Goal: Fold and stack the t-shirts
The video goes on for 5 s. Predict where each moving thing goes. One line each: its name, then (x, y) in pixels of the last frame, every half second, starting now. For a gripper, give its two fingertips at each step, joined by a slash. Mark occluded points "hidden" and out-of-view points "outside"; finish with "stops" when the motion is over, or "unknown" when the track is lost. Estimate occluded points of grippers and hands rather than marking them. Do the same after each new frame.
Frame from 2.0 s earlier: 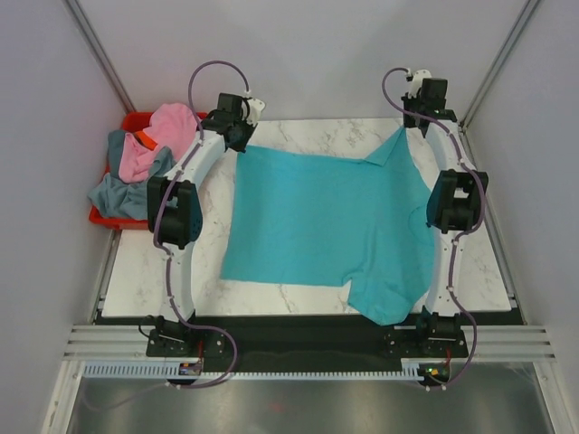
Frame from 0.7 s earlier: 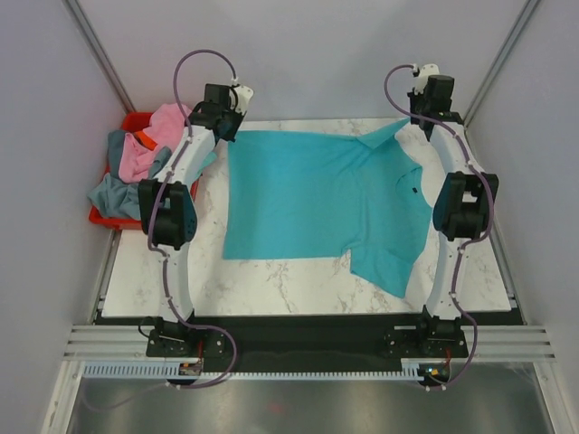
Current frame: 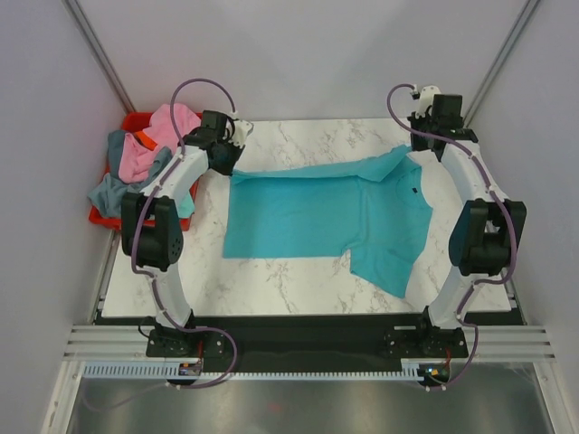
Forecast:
robot's left gripper: (231, 171)/(231, 171) (231, 175)/(231, 175) (230, 191)/(230, 191) (222, 191)/(234, 197) (229, 178)/(237, 181) (236, 198)/(244, 200) (240, 201)/(247, 202) (223, 205)/(231, 206) (224, 188)/(231, 190) (244, 191)/(250, 192) (239, 216)/(245, 217)
robot's right gripper: (413, 141)/(413, 141) (414, 152)/(414, 152) (410, 168)/(410, 168) (404, 174)/(419, 171) (387, 169)/(402, 164) (371, 179)/(383, 176) (367, 186)/(378, 184) (367, 186)/(378, 184) (368, 185)/(379, 183) (371, 185)/(381, 183) (377, 184)/(387, 182)

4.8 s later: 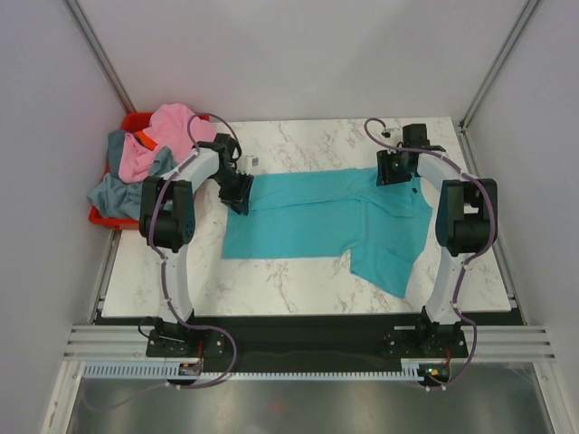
teal t-shirt: (340, 222) (340, 222) (340, 222) (340, 222) (340, 222) (339, 216) (338, 203) (338, 196) stops
robot's left gripper: (241, 212)/(247, 213) (243, 205)/(248, 206) (247, 202)/(252, 203) (248, 202)/(253, 203) (249, 203)/(254, 203) (247, 198)/(253, 199) (248, 182)/(254, 184) (247, 172)/(261, 176) (243, 181)/(257, 187) (240, 199)/(254, 205) (236, 197)/(251, 204)
robot's right gripper: (377, 184)/(387, 182) (377, 184)/(387, 182) (386, 189)/(396, 186) (386, 214)/(395, 211) (386, 201)/(395, 199) (392, 183)/(400, 183) (392, 170)/(400, 170) (394, 164)/(404, 164) (400, 177)/(411, 171) (389, 258)/(392, 246) (393, 271)/(394, 260)

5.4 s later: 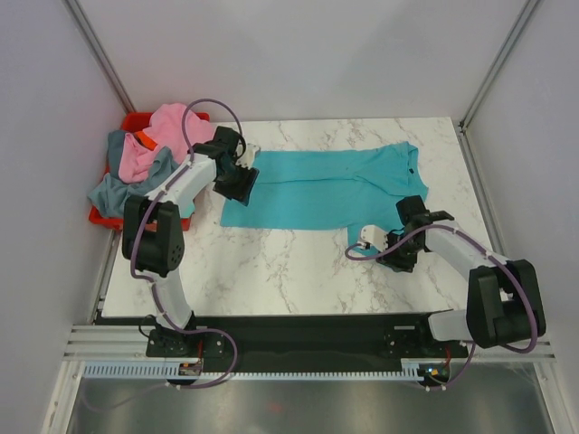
teal t-shirt: (338, 195) (337, 194) (337, 193) (337, 193) (337, 193) (336, 193) (332, 190) stops
robot's left gripper: (232, 198)/(247, 203) (219, 209)/(235, 214) (204, 217)/(220, 221) (216, 218)/(228, 219) (219, 223)/(230, 223) (225, 224)/(227, 224) (223, 214)/(223, 214) (221, 213)/(226, 213) (222, 221)/(233, 220) (223, 223)/(232, 223) (226, 225)/(226, 225)
robot's right gripper: (393, 271)/(394, 260) (394, 269)/(394, 269) (391, 254)/(391, 254) (391, 252)/(391, 252) (390, 252)/(390, 252) (390, 249)/(390, 249) (399, 213)/(399, 213) (399, 193)/(399, 193) stops

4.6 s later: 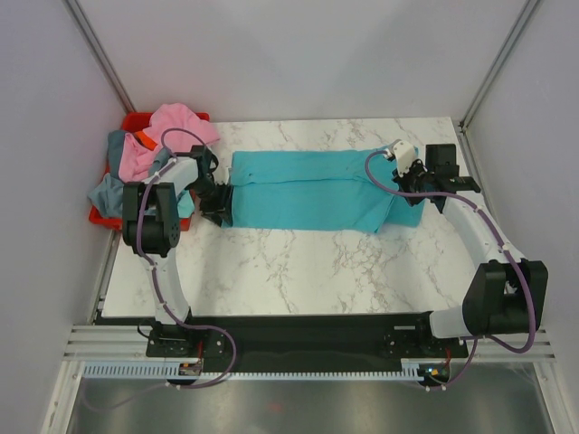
teal t-shirt: (329, 188) (329, 188) (330, 180) (330, 175) stops
robot's left gripper: (223, 225)/(232, 224) (226, 224)/(226, 224) (224, 196)/(224, 196) (230, 182)/(230, 182) (232, 170)/(232, 170) (222, 166)/(239, 169) (231, 169)/(248, 171) (252, 183)/(265, 185) (255, 196)/(266, 197) stops
robot's right gripper: (400, 192)/(400, 192) (401, 192)/(401, 192) (413, 173)/(413, 173) (409, 145)/(409, 145) (406, 138)/(406, 138) (403, 140)/(410, 137) (399, 135)/(415, 131) (379, 167)/(392, 165) (366, 177)/(378, 175) (362, 169)/(370, 167) (347, 143)/(358, 139)

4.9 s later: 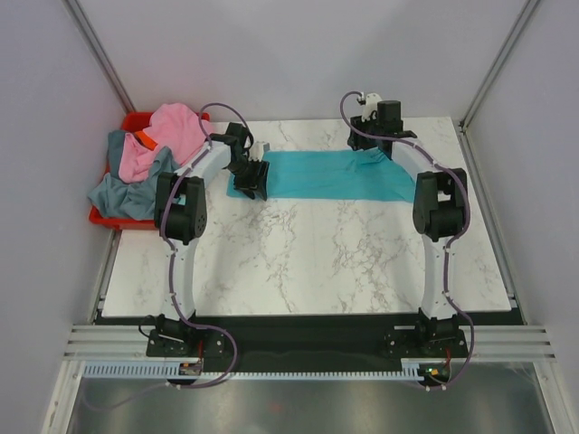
robot's left gripper: (255, 198)/(266, 199) (252, 198)/(264, 199) (252, 189)/(264, 191) (252, 188)/(263, 190) (251, 188)/(263, 191) (251, 191)/(263, 194) (250, 176)/(262, 179) (248, 185)/(260, 189) (258, 202)/(269, 207) (274, 231)/(285, 239) (264, 197)/(277, 205)
robot's right gripper: (348, 143)/(359, 140) (370, 143)/(381, 141) (362, 164)/(372, 164) (362, 172)/(372, 172) (362, 154)/(373, 154) (381, 145)/(393, 146) (378, 177)/(390, 179) (377, 171)/(388, 173) (375, 155)/(386, 158) (363, 144)/(376, 147) (376, 130)/(389, 135)

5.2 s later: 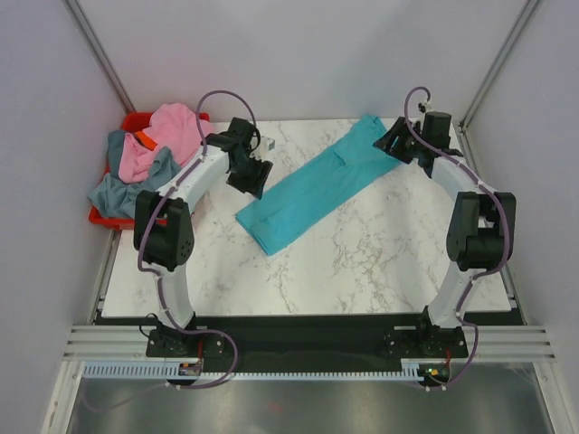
teal t-shirt: (322, 183) (322, 183) (323, 184) (327, 190) (331, 199) (332, 202) stops
robot's left gripper: (247, 192)/(261, 198) (234, 202)/(247, 204) (241, 217)/(245, 218) (262, 241)/(262, 241) (282, 269)/(282, 269) (297, 282)/(297, 282) (296, 283)/(303, 292) (287, 252)/(301, 270) (273, 247)/(292, 252) (284, 274)/(299, 270) (288, 276)/(301, 272)
robot's right gripper: (374, 145)/(386, 151) (383, 169)/(394, 178) (385, 157)/(393, 165) (386, 152)/(387, 153) (367, 145)/(368, 145) (360, 143)/(361, 144) (357, 136)/(366, 144) (388, 155)/(397, 165) (368, 244)/(375, 256) (354, 269)/(364, 280) (350, 275)/(359, 284)

